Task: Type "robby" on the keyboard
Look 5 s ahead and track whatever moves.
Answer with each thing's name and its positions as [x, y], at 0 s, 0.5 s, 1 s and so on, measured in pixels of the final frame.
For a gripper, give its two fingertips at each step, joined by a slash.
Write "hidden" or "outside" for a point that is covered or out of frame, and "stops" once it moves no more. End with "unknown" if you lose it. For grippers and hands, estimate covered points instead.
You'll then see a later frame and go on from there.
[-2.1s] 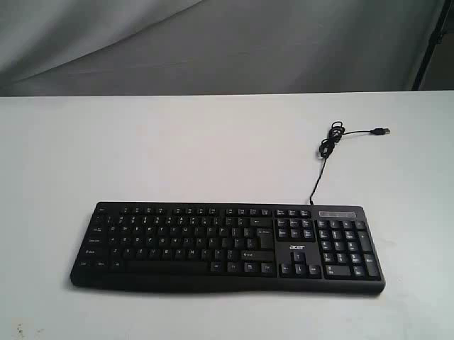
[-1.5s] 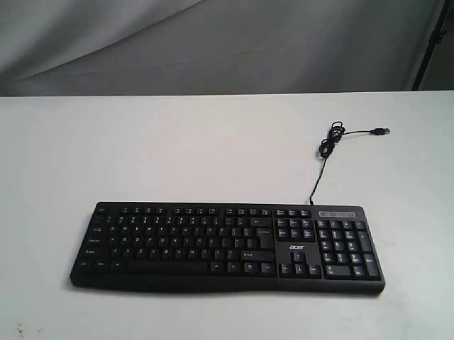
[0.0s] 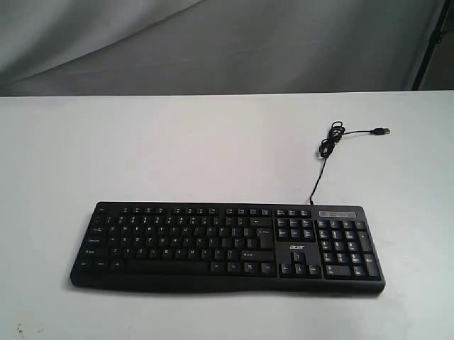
robot's right gripper: outside [229, 104]/[229, 104] [158, 184]/[158, 184] [134, 200]/[134, 200] [143, 216]/[143, 216] [138, 218]/[138, 218] [139, 219]/[139, 219] [140, 223]/[140, 223] stops

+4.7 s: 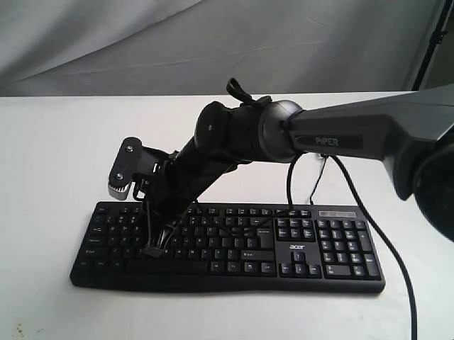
robot's right gripper: [140, 221]/[140, 221] [142, 226]/[142, 226] [139, 216]/[139, 216] [183, 208]/[183, 208] [205, 224]/[205, 224] [204, 219]/[204, 219] [202, 224]/[202, 224] [203, 226]/[203, 226] [204, 229]/[204, 229] [189, 223]/[189, 223] [158, 245]/[158, 245]

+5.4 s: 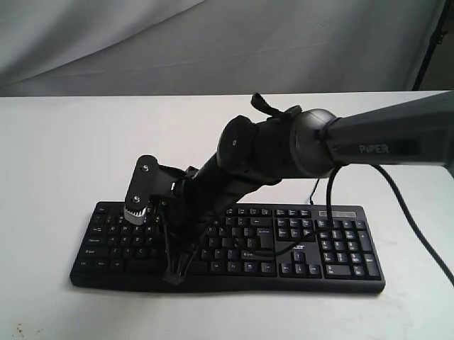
robot's right gripper: [155, 242]/[155, 242] [155, 242]/[155, 242] [159, 249]/[159, 249] [154, 237]/[154, 237] [158, 247]/[158, 247] [158, 250]/[158, 250] [157, 232]/[157, 232] [165, 218]/[165, 218] [169, 225]/[169, 225] stops

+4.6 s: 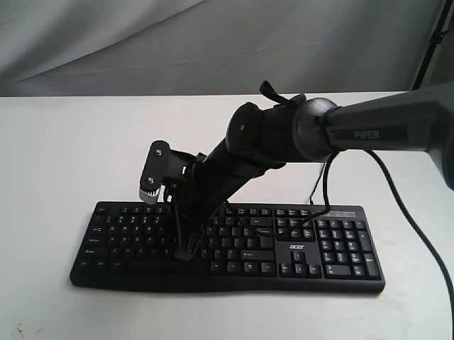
robot's right gripper: [166, 224]/[166, 224] [167, 225]/[167, 225] [166, 225]/[166, 225] [165, 226]/[165, 226] [147, 162]/[147, 162] outside outside outside outside stops

